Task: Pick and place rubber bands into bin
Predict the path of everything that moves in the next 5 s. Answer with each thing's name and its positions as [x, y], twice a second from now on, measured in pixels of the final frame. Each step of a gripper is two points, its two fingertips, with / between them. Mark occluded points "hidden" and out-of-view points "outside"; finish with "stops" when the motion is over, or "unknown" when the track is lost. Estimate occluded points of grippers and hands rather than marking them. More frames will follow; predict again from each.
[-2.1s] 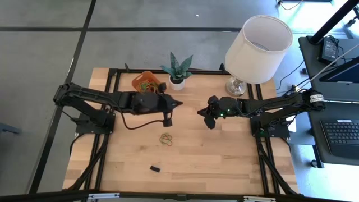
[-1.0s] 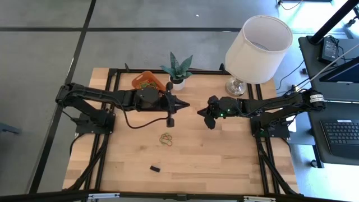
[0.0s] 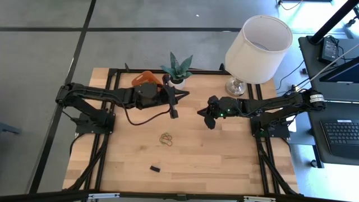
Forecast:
robot's left gripper: [189, 92]/[189, 93] [189, 94]/[189, 94] [193, 95]/[193, 95] [188, 101]/[188, 101] [179, 109]/[179, 109] [170, 132]/[170, 132] [159, 164]/[159, 164] [154, 167]/[154, 170] [153, 164]/[153, 164] [155, 158]/[155, 160] [155, 164]/[156, 171]

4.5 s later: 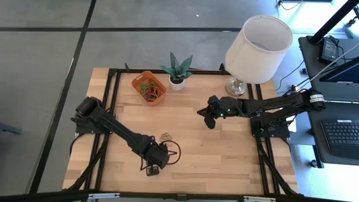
robot's left gripper: [155, 158]/[155, 160] [155, 164]/[156, 171] [151, 169]/[152, 175] [156, 152]/[156, 152] [154, 99]/[154, 99] [150, 84]/[150, 84] [146, 85]/[146, 86] [145, 80]/[148, 83] [145, 78]/[151, 80] [151, 82]/[157, 84] [162, 97]/[167, 99]

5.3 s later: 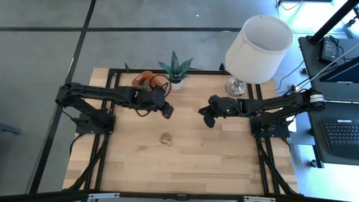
robot's left gripper: [166, 102]/[171, 106] [167, 103]/[171, 107] [160, 115]/[160, 116] [147, 124]/[147, 124] stops
robot's right gripper: [198, 112]/[199, 111] [198, 113]/[199, 112] [190, 110]/[190, 110] [177, 122]/[177, 122] [178, 133]/[178, 133] [168, 135]/[169, 132] [167, 136]/[169, 132] [168, 134]/[169, 134] [166, 132]/[166, 132] [169, 134]/[169, 131] [168, 135]/[169, 132]

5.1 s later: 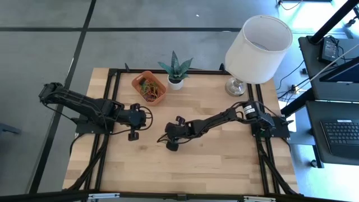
green rubber band: [165, 139] [165, 139] [157, 115] [148, 92] stops
robot's left gripper: [146, 126]/[146, 126] [142, 123]/[142, 123] [141, 117]/[141, 117] [142, 113]/[142, 113] [142, 111]/[142, 111] [142, 112]/[142, 112] [142, 113]/[142, 113] [147, 123]/[147, 123] [161, 124]/[161, 124] [167, 125]/[167, 125] [170, 127]/[170, 128]
robot's right gripper: [168, 136]/[169, 133] [167, 134]/[167, 134] [159, 112]/[159, 112] [149, 85]/[149, 85] [149, 85]/[150, 83] [152, 91]/[154, 88] [170, 104]/[170, 103] [191, 120]/[191, 120] [212, 124]/[212, 124] [221, 122]/[221, 122] [229, 115]/[229, 115]

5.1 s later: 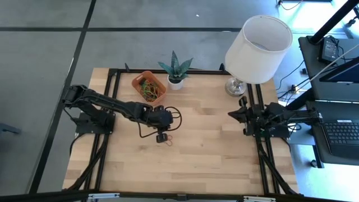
red rubber band: [166, 140] [166, 140] [165, 136] [161, 118] [156, 100] [153, 90] stops
robot's left gripper: [170, 127]/[170, 128] [170, 126]/[170, 128] [170, 129]/[170, 132] [165, 137]/[165, 139] [159, 109]/[159, 109] [149, 83]/[149, 83] [148, 78]/[149, 81] [149, 71]/[152, 74] [161, 101]/[161, 101] [157, 120]/[157, 120] [146, 115]/[146, 115]

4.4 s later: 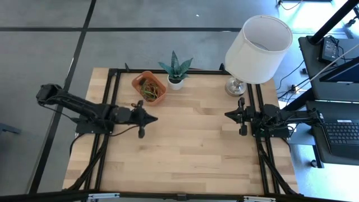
robot's left gripper: [158, 119]/[158, 119] [148, 116]/[148, 116] [142, 112]/[142, 112] stops

